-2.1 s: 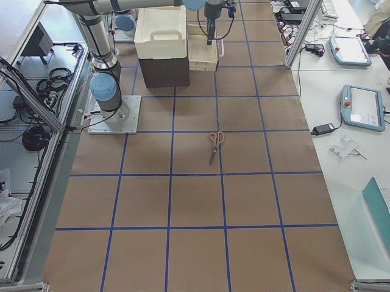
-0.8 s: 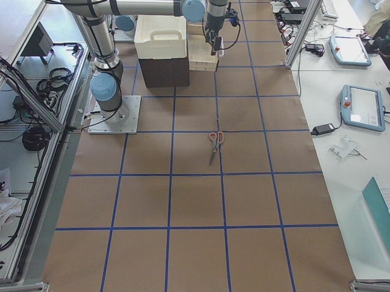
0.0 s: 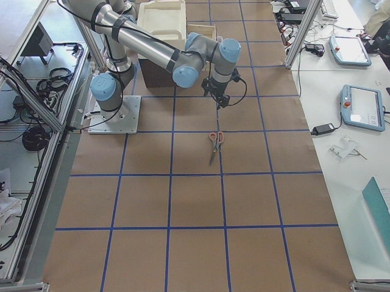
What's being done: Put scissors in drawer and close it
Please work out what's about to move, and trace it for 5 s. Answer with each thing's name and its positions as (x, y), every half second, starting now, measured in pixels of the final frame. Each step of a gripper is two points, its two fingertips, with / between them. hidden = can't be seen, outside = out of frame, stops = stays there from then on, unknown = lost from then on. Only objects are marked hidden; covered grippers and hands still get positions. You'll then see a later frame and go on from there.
orange-handled scissors: (215, 145) (215, 145) (215, 145) (215, 145) (215, 145) (215, 145) (216, 145) (217, 145) (219, 128) (222, 100) (224, 73)
robot's right gripper: (206, 94)/(218, 106) (207, 128)/(224, 135) (213, 144)/(230, 146) (211, 145)/(228, 145) (210, 145)/(226, 145) (210, 145)/(224, 146) (212, 147)/(220, 147) (213, 147)/(219, 147) (217, 141)/(223, 141) (221, 116)/(228, 116) (221, 74)/(228, 75)

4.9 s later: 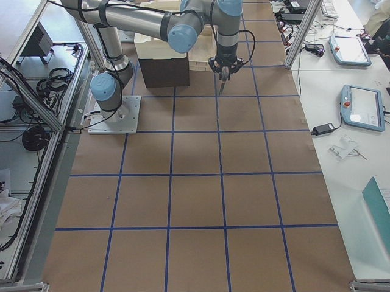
orange-handled scissors: (224, 75) (219, 60) (214, 45) (210, 35) (208, 38) (207, 40) (206, 43) (206, 46) stops
robot's left gripper: outside outside outside outside outside outside outside outside outside outside outside/(222, 3)
robot's right gripper: (222, 79)/(228, 79) (217, 48)/(223, 48) (212, 37)/(218, 38) (207, 39)/(212, 39) (205, 42)/(210, 42) (204, 43)/(209, 43) (201, 40)/(215, 41) (207, 33)/(223, 35) (214, 38)/(229, 42) (213, 35)/(222, 45) (213, 30)/(216, 42)

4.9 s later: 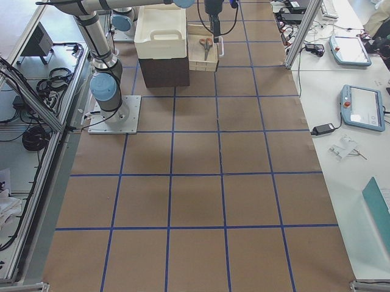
robot's left gripper: outside/(221, 1) (226, 9)/(228, 17) (228, 20)/(229, 29) (227, 32)/(229, 41) (227, 38)/(230, 47) (224, 38)/(227, 47) (222, 37)/(226, 46) (220, 35)/(224, 44) (218, 33)/(222, 42) (217, 32)/(221, 41) (218, 35)/(223, 45)

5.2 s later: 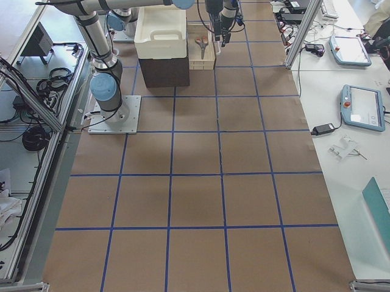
orange-handled scissors: (202, 46) (202, 46) (200, 46) (197, 46) (195, 46) (191, 46) (187, 46) hidden hidden hidden hidden
wooden drawer with white handle: (200, 47) (200, 47) (197, 46) (195, 46) (193, 46) (189, 46) (184, 46) (182, 46) (179, 46) stops
robot's left gripper: (217, 36)/(222, 46) (215, 36)/(219, 46) (212, 35)/(217, 45) (209, 35)/(214, 45) (208, 34)/(212, 44) (205, 32)/(209, 42) (202, 32)/(205, 43) (198, 31)/(201, 42) (195, 31)/(198, 43) stops

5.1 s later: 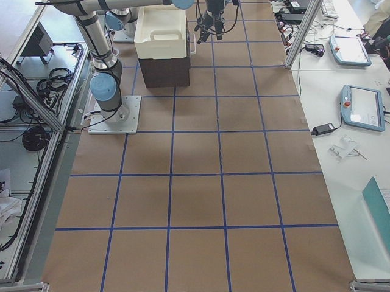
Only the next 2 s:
robot's left gripper: (195, 30)/(198, 42) (208, 20)/(211, 31) outside/(222, 9) outside outside

